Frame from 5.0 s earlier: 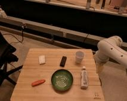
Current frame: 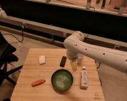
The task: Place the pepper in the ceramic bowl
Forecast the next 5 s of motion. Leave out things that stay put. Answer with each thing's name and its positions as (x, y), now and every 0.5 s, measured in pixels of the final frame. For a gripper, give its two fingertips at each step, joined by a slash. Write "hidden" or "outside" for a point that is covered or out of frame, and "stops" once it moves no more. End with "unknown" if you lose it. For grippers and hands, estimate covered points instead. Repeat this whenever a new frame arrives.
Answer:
robot's right gripper: (73, 70)/(67, 55) (71, 70)/(64, 55) (69, 69)/(62, 55) (67, 69)/(59, 55) (63, 69)/(56, 56) (59, 70)/(52, 57) (57, 71)/(49, 58) (52, 72)/(45, 59) (50, 74)/(43, 61) (49, 76)/(42, 62) (49, 78)/(42, 64)

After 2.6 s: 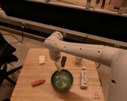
robot's right gripper: (59, 70)/(51, 57) (56, 71)/(49, 58) (52, 73)/(45, 59) (50, 75)/(43, 61) (49, 76)/(42, 62) (49, 78)/(42, 64) (48, 79)/(41, 66) (48, 80)/(41, 67) (48, 81)/(40, 68) (47, 82)/(40, 69) (45, 83)/(36, 71)

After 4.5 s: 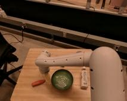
red pepper: (38, 83) (38, 83) (38, 83) (38, 83) (38, 83) (37, 83) (37, 82) (39, 80) (40, 78) (43, 76) (45, 75)
robot's right gripper: (47, 82)/(40, 69) (45, 83)/(36, 71) (42, 86)/(33, 74) (41, 88)/(33, 77) (39, 83)/(36, 79) (38, 82)/(37, 80) (39, 82)/(37, 80) (40, 80)/(38, 77) (42, 78)/(40, 75) (45, 76)/(43, 74) (47, 75)/(45, 72)

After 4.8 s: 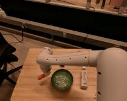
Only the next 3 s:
red pepper: (44, 75) (46, 74) (49, 74) (51, 74) (53, 75) (54, 75) (55, 74)
robot's right gripper: (46, 75)/(44, 73) (49, 74)/(47, 72) (51, 74)/(50, 71) (54, 74)/(52, 72) (55, 75)/(54, 72) (56, 74)/(55, 71) (58, 76)/(55, 70)

